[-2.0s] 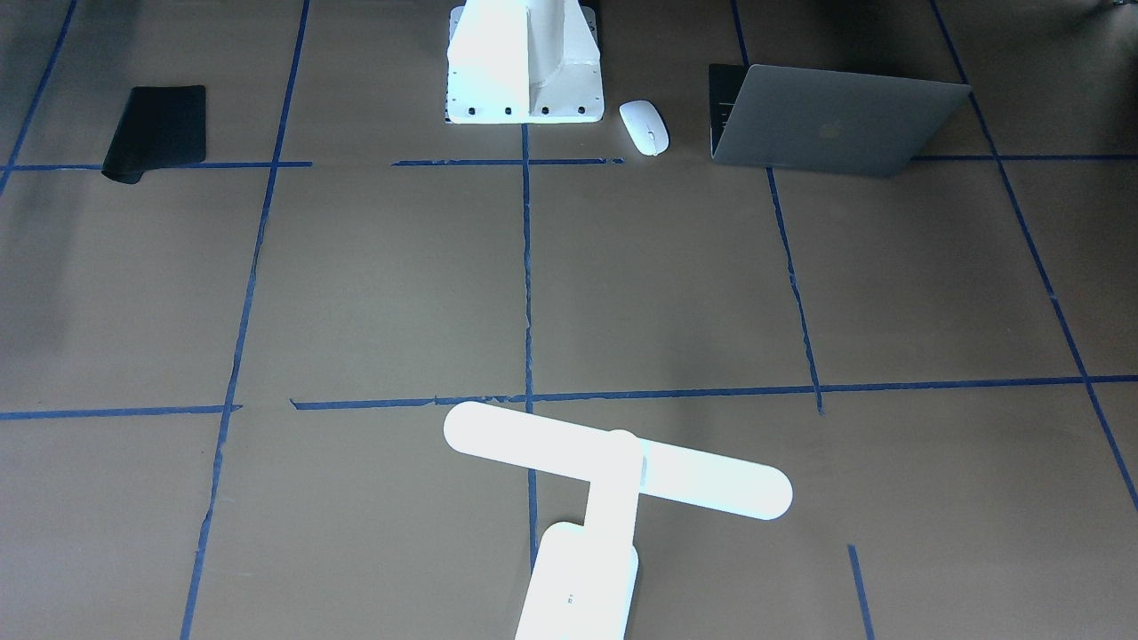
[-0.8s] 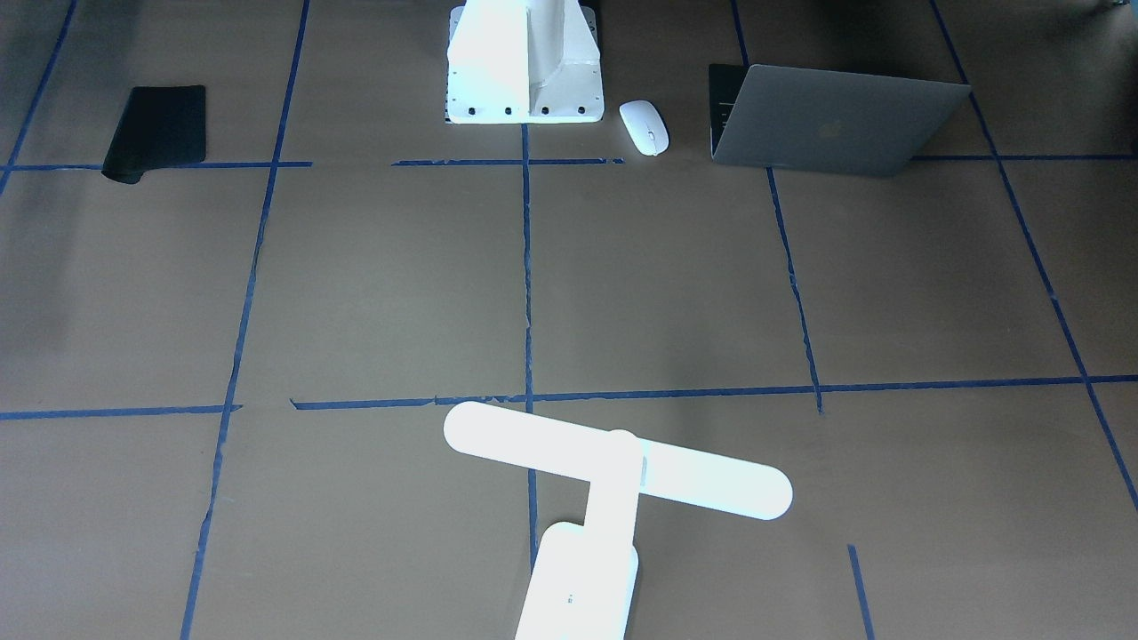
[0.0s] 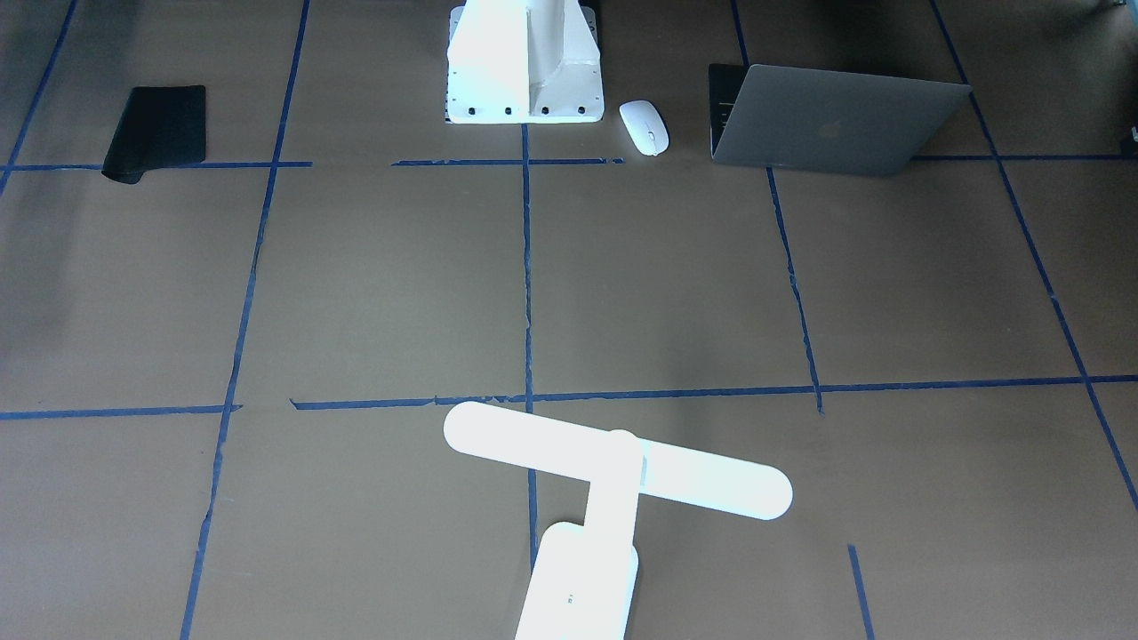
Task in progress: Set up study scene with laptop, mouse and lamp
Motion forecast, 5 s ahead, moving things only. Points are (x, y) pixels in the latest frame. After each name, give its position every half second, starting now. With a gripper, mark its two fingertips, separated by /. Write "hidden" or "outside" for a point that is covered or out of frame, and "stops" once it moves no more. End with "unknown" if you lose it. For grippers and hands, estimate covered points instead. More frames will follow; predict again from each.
grey laptop: (830, 119) (830, 119) (830, 119) (830, 119) (830, 119) (830, 119) (832, 117) (834, 114) (837, 111) (833, 145) (828, 186)
robot's left gripper: outside/(1127, 150) outside/(1108, 149) (1067, 141)/(1011, 136) (994, 86)/(945, 101) (922, 54)/(885, 90) (881, 53)/(857, 97) (860, 63)/(844, 104) (850, 78)/(844, 100) (850, 90)/(849, 93) (871, 109)/(871, 112) (851, 161)/(850, 164)

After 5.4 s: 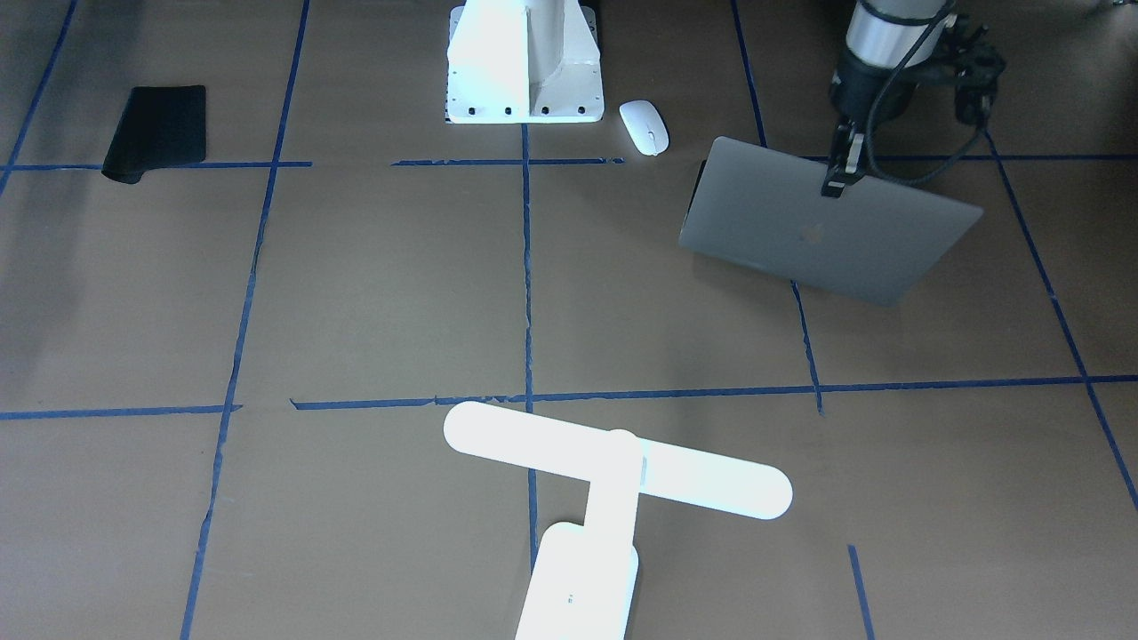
grey laptop: (823, 220) (698, 272) (573, 323) (552, 337) (534, 348) (521, 357) stops
robot's left gripper: (808, 223)/(807, 226) (717, 282)/(717, 286) (578, 315)/(578, 318) (517, 358)/(517, 361) (521, 369)/(521, 373) (512, 358)/(510, 393) (514, 353)/(504, 399) (545, 308)/(531, 350) (613, 255)/(591, 288) (661, 213)/(629, 236) (689, 198)/(643, 227)
robot's right gripper: outside outside outside outside outside outside (30, 242)/outside (114, 240)/(60, 240) (112, 198)/(60, 195) (123, 170)/(75, 164) (134, 165)/(90, 159)

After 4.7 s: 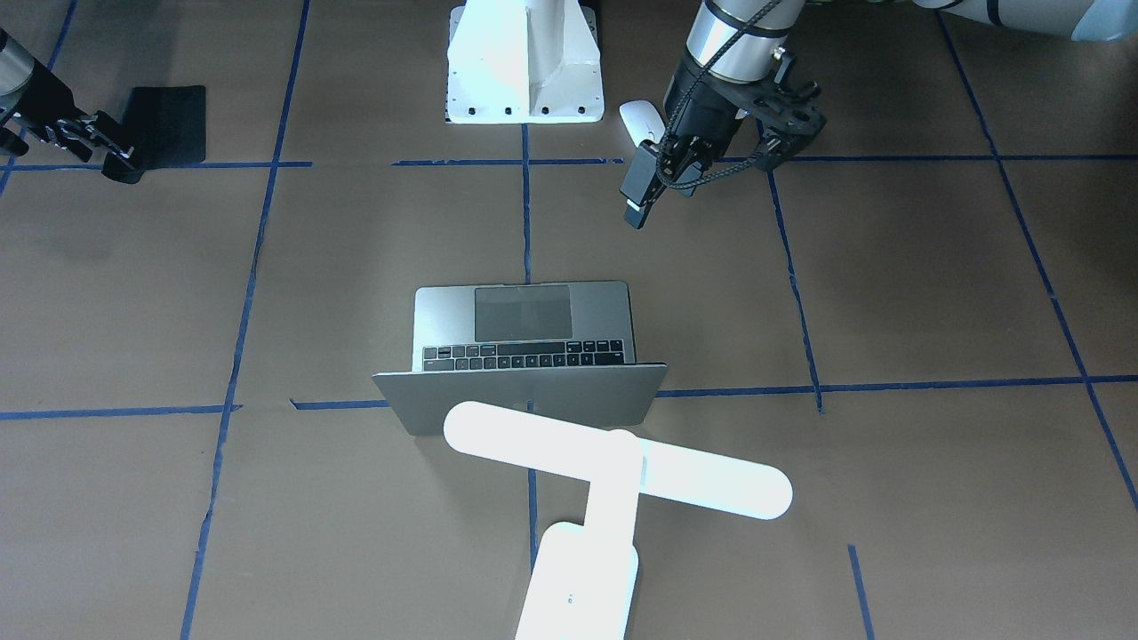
black mouse pad: (158, 132) (162, 130) (167, 128) (198, 136) (245, 199) (304, 298) (349, 374) stops
robot's left gripper: (681, 198)/(636, 226) (692, 199)/(646, 228) (692, 197)/(646, 227) (702, 170)/(656, 195) (712, 152)/(662, 173) (715, 135)/(664, 154) (712, 122)/(662, 142) (705, 113)/(654, 134) (694, 103)/(644, 123) (679, 105)/(630, 123) (671, 108)/(622, 124)
robot's right gripper: (130, 166)/(83, 159) (134, 166)/(94, 159) (128, 162)/(127, 162) (170, 173)/(169, 173) (218, 253)/(217, 253) (271, 364)/(270, 364) (304, 420)/(304, 420) (319, 424)/(288, 415) (268, 432)/(221, 415) (249, 426)/(203, 409) (248, 421)/(203, 405)

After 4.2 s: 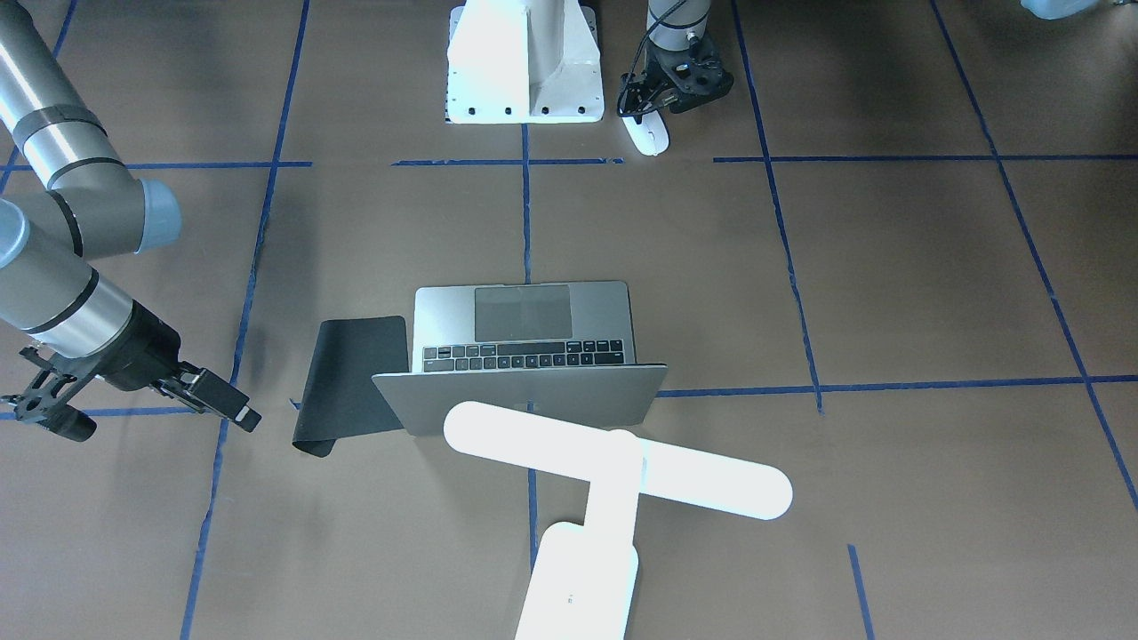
white computer mouse: (644, 126) (644, 126) (644, 126) (644, 127) (644, 130) (644, 132) (616, 152) (567, 185) (519, 218) (460, 269) (398, 323)
robot's left gripper: (688, 103)/(638, 123) (673, 106)/(624, 123) (669, 112)/(621, 127) (666, 122)/(619, 136) (666, 125)/(621, 140) (659, 131)/(628, 140) (633, 142)/(600, 148) (598, 167)/(562, 164) (542, 221)/(503, 215) (460, 297)/(418, 291) (402, 349)/(359, 345)
robot's right gripper: (253, 429)/(207, 412) (249, 423)/(203, 407) (249, 421)/(203, 405) (251, 418)/(205, 403) (252, 417)/(206, 402) (254, 414)/(208, 400) (250, 413)/(203, 399) (217, 420)/(172, 405) (170, 420)/(127, 403) (147, 413)/(102, 400) (146, 412)/(100, 398)

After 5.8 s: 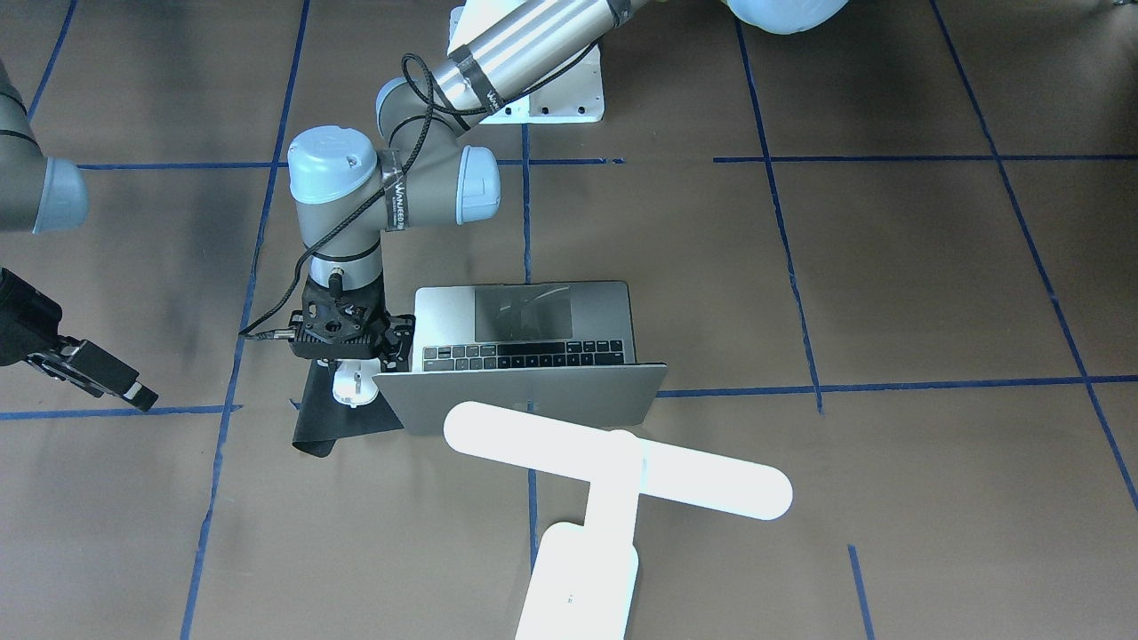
robot's left gripper: (381, 380)/(337, 379) (378, 371)/(334, 370) (385, 365)/(318, 362) (357, 356)/(284, 351) (345, 337)/(267, 327) (429, 324)/(354, 312) (549, 315)/(482, 300) (672, 322)/(608, 305) (852, 311)/(790, 290) (1039, 297)/(969, 278) outside/(1122, 229)
robot's right gripper: (149, 408)/(103, 395) (152, 408)/(107, 395) (151, 408)/(105, 395) (136, 412)/(91, 398) (107, 405)/(63, 393) (74, 375)/(30, 366) (68, 314)/(18, 317) (56, 272)/(4, 278) outside outside outside

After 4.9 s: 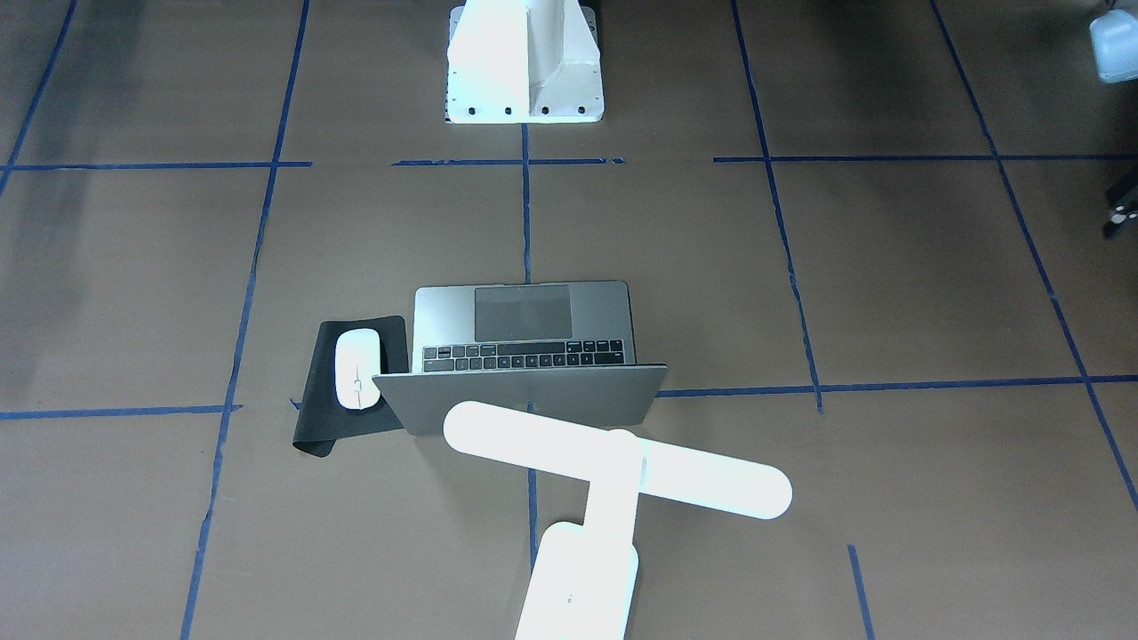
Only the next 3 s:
robot's left gripper: outside/(1106, 239) outside outside outside outside outside outside

